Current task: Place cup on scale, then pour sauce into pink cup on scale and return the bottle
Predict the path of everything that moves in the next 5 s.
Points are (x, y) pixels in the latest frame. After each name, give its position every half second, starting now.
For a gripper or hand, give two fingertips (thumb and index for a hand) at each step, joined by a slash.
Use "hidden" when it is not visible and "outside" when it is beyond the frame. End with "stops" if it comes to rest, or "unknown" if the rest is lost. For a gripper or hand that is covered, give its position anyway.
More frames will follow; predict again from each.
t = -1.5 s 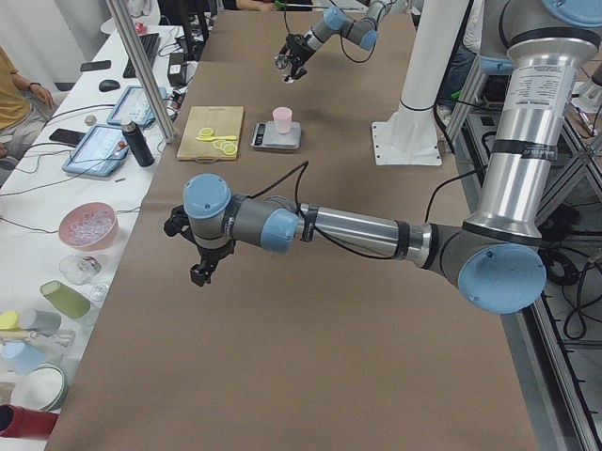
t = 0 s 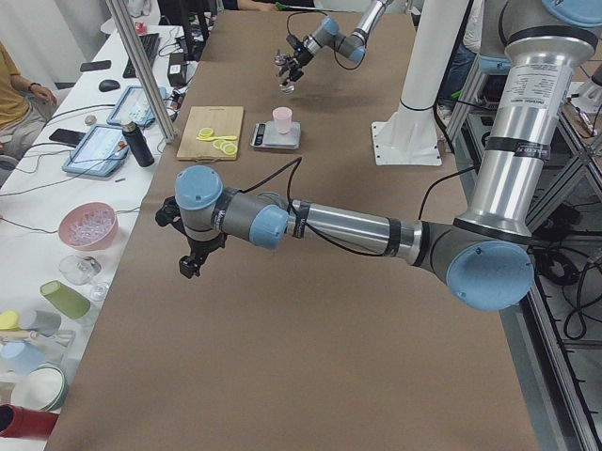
robot's right gripper: (283, 84)/(278, 77) (283, 86)/(278, 78) (282, 86)/(278, 79) (283, 87)/(279, 80) (285, 89)/(280, 81) (285, 89)/(281, 81) (289, 89)/(282, 79) (291, 86)/(284, 76) (296, 86)/(289, 76) (301, 87)/(294, 77) (306, 81)/(298, 72)

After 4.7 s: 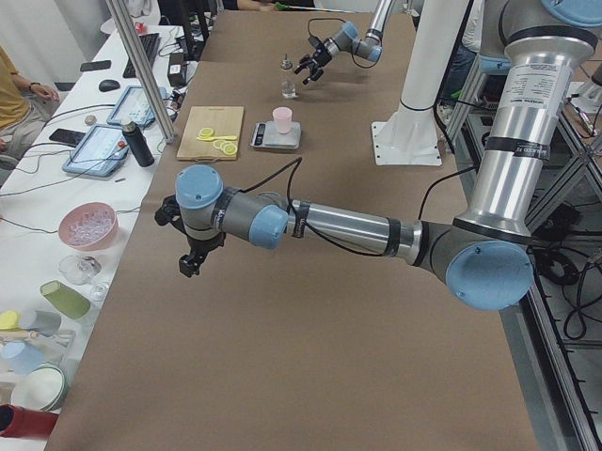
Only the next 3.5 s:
hand on the right: (55, 93)/(58, 100) (54, 88)/(59, 93) (49, 85)/(54, 90) (41, 84)/(46, 89) (34, 83)/(39, 87) outside outside outside
hand on the left: outside (15, 131)/(19, 136) (27, 116)/(31, 120) (47, 93)/(50, 93) (69, 74)/(73, 71) (110, 89)/(119, 85) stops
robot's right gripper: (303, 84)/(296, 74) (309, 79)/(301, 70) (312, 72)/(305, 62) (303, 57)/(298, 46) (288, 41)/(284, 32) (280, 26)/(278, 20) (278, 14)/(276, 8) (281, 9)/(280, 2)

